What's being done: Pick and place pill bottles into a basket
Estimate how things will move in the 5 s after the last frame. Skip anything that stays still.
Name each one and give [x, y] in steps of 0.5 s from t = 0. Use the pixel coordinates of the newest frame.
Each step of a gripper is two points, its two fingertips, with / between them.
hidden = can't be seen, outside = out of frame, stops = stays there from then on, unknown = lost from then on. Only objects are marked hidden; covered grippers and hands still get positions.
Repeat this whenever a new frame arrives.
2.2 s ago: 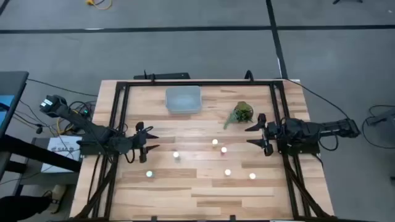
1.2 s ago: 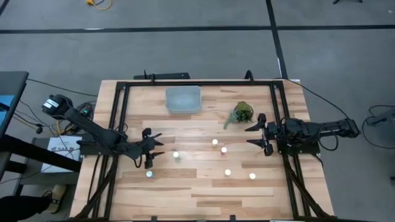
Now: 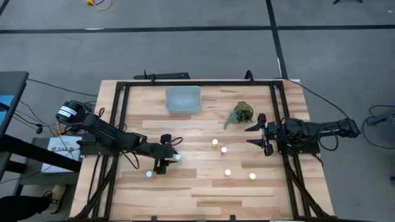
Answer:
green pill bottle with white cap: [177, 157] [177, 157] [177, 157] [178, 157] [178, 155] [178, 138] [177, 118] [177, 97] [176, 95] stops
robot's left gripper: [179, 154]/[178, 161] [180, 151]/[179, 158] [181, 153]/[180, 160] [183, 153]/[182, 160] [182, 152]/[182, 157] [186, 134]/[187, 138] [181, 98]/[184, 101] [178, 95]/[181, 98] stops

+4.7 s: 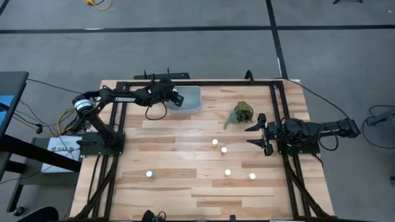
green pill bottle with white cap: [175, 92] [176, 93] [178, 95] [180, 96] [182, 97] stops
robot's left gripper: [175, 92]/[178, 94] [177, 93]/[180, 95] [178, 94]/[181, 96] [181, 97]/[184, 99] [182, 96]/[185, 98] [181, 94]/[187, 98] [185, 89]/[191, 94] [186, 121]/[189, 131] [169, 154]/[171, 165] [152, 167]/[154, 177] [149, 170]/[152, 179]

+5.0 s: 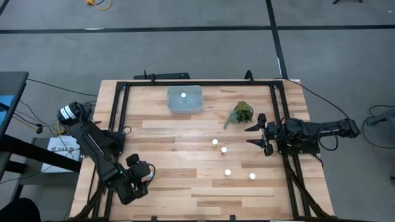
robot's left gripper: [149, 170]/[152, 179] [148, 166]/[151, 176] [149, 166]/[152, 175] [149, 166]/[153, 175] [148, 168]/[153, 177] [149, 168]/[154, 176] [150, 169]/[152, 173] [162, 150]/[165, 154] [169, 112]/[173, 115] [178, 97]/[182, 99] [190, 90]/[192, 93]

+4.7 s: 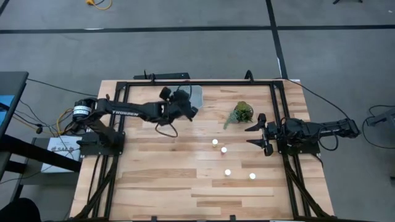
robot's left gripper: [184, 92]/[187, 95] [189, 89]/[192, 91] [194, 92]/[197, 94] [195, 94]/[197, 96] [194, 91]/[197, 93] [194, 92]/[197, 95] [192, 93]/[194, 95] [192, 92]/[195, 96] [193, 89]/[196, 93] [205, 115]/[207, 122] [210, 139]/[211, 149]

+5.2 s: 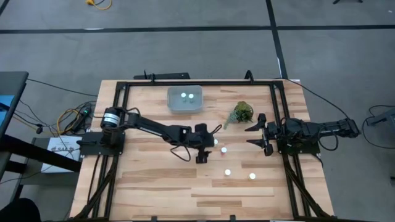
yellow pill bottle with white cap: [215, 144] [215, 144] [215, 143] [215, 142] [213, 127] [194, 97] [183, 97] [178, 97] [176, 99] [175, 101] [175, 102]
robot's left gripper: [211, 139]/[211, 150] [214, 136]/[215, 147] [216, 139]/[216, 148] [217, 138]/[217, 143] [215, 120]/[216, 124] [194, 93]/[197, 96] [181, 95]/[184, 98] [176, 94]/[179, 97] [176, 97]/[179, 99] [176, 101]/[178, 103] [175, 102]/[178, 104]

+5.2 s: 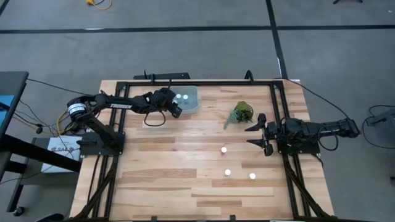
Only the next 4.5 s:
robot's left gripper: [175, 102]/[177, 104] [175, 102]/[178, 105] [175, 103]/[178, 105] [175, 103]/[179, 107] [179, 101]/[183, 107] [191, 125]/[193, 134] [183, 127]/[183, 137] [159, 127]/[158, 137] [146, 127]/[145, 137] [150, 131]/[148, 140]

